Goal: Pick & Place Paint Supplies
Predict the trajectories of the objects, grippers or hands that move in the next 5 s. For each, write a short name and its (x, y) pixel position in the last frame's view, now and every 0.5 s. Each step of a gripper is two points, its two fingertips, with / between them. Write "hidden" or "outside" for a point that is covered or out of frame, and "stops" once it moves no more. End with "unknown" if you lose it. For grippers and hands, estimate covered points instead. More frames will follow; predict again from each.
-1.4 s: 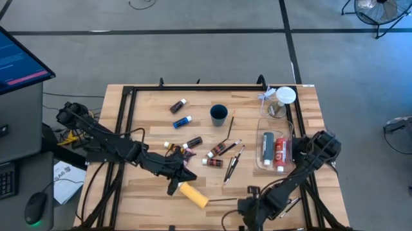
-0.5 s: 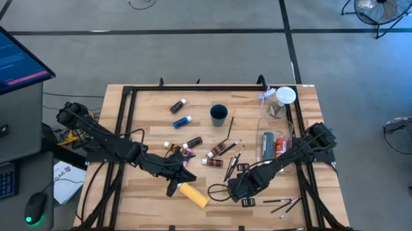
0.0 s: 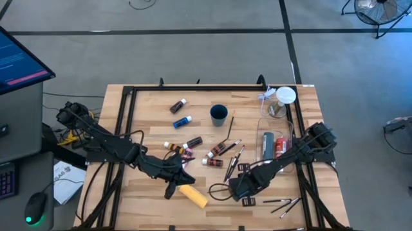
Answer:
thin paintbrush: (223, 190) (224, 189) (226, 188) (227, 187) (229, 183) (231, 173) (225, 138) (226, 118) (227, 102) (228, 104) (229, 113)
robot's right gripper: (241, 190)/(240, 184) (242, 189)/(241, 185) (243, 188)/(242, 184) (242, 185)/(242, 184) (248, 182)/(248, 182) (253, 173)/(253, 173) (243, 152)/(243, 152) (241, 129)/(241, 129) (240, 114)/(240, 114) (241, 117)/(241, 117) (240, 120)/(240, 120)

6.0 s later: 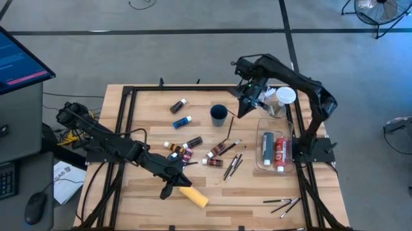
thin paintbrush: (230, 112) (227, 114) (226, 112) (224, 113) (222, 114) (221, 114) hidden (221, 114) stops
robot's left gripper: (191, 186)/(191, 186) (191, 186)/(191, 186) (191, 185)/(191, 185) (191, 185)/(191, 185) (192, 183)/(192, 183) (189, 156)/(189, 156) (187, 150)/(187, 150) (185, 153)/(185, 153) (172, 151)/(172, 151) (180, 155)/(180, 155) (185, 185)/(185, 185)
robot's right gripper: (239, 119)/(239, 119) (236, 120)/(236, 120) (236, 118)/(236, 118) (235, 116)/(236, 117) (228, 104)/(228, 104) (222, 130)/(222, 130) (208, 116)/(208, 116) (223, 124)/(223, 124) (201, 164)/(201, 164) (192, 178)/(192, 178) (208, 180)/(208, 180)

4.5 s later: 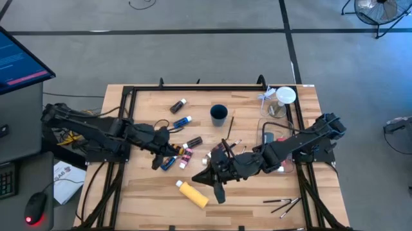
large yellow paint bottle: (192, 194) (192, 194) (192, 194) (192, 194) (191, 195) (197, 190) (222, 167) (248, 142) (262, 138) stops
robot's left gripper: (180, 155)/(180, 155) (185, 185)/(185, 185) (192, 193)/(192, 193) (196, 190)/(191, 200) (195, 191)/(189, 203) (194, 191)/(194, 196) (221, 170)/(222, 174) (248, 139)/(250, 139) (264, 136)/(267, 136) (263, 140)/(266, 139) (259, 140)/(262, 140)
robot's right gripper: (192, 178)/(192, 178) (208, 180)/(208, 180) (227, 179)/(227, 179) (230, 181)/(230, 181) (232, 183)/(232, 183) (233, 184)/(233, 184) (236, 186)/(236, 186) (236, 185)/(236, 185) (242, 183)/(242, 183) stops

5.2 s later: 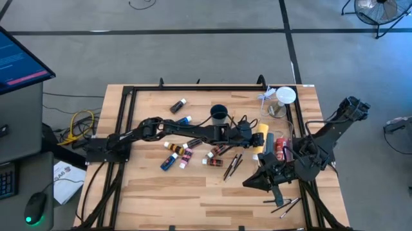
large red paint bottle: (281, 154) (281, 154) (281, 154) (281, 154) (281, 154) (281, 154) (279, 156) (275, 157) stops
robot's left gripper: (259, 143)/(263, 142) (262, 142)/(266, 141) (266, 140)/(269, 139) (265, 139)/(268, 139) (262, 140)/(266, 139) (261, 135)/(264, 134) (261, 135)/(264, 134) (260, 136)/(264, 136) (260, 141)/(264, 141) (257, 142)/(261, 141) (255, 143)/(260, 142)
robot's right gripper: (243, 185)/(243, 185) (243, 184)/(243, 184) (248, 159)/(248, 159) (274, 151)/(274, 151) (280, 155)/(280, 155) (267, 161)/(267, 161) (259, 158)/(259, 158) (251, 163)/(251, 163) (268, 160)/(268, 160) (271, 146)/(271, 146) (265, 145)/(265, 145)

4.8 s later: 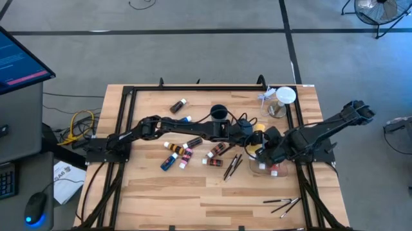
large yellow paint bottle: (256, 142) (256, 143) (257, 151) (256, 153) (256, 153) (255, 152) (255, 147) stops
robot's left gripper: (255, 142)/(259, 142) (255, 143)/(260, 143) (255, 143)/(263, 143) (256, 143)/(263, 143) (253, 123)/(258, 125) (241, 123)/(241, 123) (240, 128)/(240, 128) (230, 125)/(230, 125) (212, 124)/(212, 124) (208, 142)/(208, 143) (199, 144)/(199, 145)
robot's right gripper: (266, 144)/(266, 144) (265, 147)/(265, 147) (266, 148)/(266, 148) (269, 150)/(269, 150) (268, 161)/(268, 161) (263, 167)/(263, 167) (256, 161)/(256, 161) (252, 154)/(252, 154) (243, 142)/(243, 142) (233, 159)/(233, 159) (263, 159)/(263, 159)

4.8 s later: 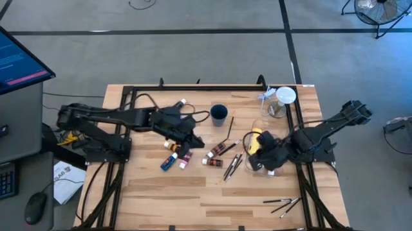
large yellow paint bottle: (254, 144) (254, 144) (254, 144) (254, 144) (254, 144) (255, 144) (257, 141) (258, 138) (259, 135) (260, 133) (260, 132)
clear plastic tray: (267, 148) (267, 148) (267, 148) (267, 148) (267, 148) (267, 148) (269, 145) (270, 142) (271, 139) (272, 137) (272, 136)
large teal paint bottle: hidden hidden (264, 149) (264, 147) (264, 145) (264, 144) (267, 142) (268, 139) (269, 137) stops
large red paint bottle: (273, 158) (273, 158) (273, 158) (273, 158) (273, 158) (273, 157) (275, 152) (276, 149) (277, 146) (278, 142) (278, 142)
robot's left gripper: (204, 146)/(204, 146) (194, 139)/(194, 139) (193, 138)/(193, 138) (193, 138)/(193, 138) stops
robot's right gripper: (254, 155)/(254, 155) (266, 163)/(266, 163) (262, 164)/(262, 164) (267, 155)/(267, 155) (269, 163)/(269, 163) (272, 169)/(272, 169) (275, 165)/(275, 165) (278, 160)/(278, 160) (275, 160)/(275, 160) (278, 153)/(278, 153) (277, 153)/(277, 153)

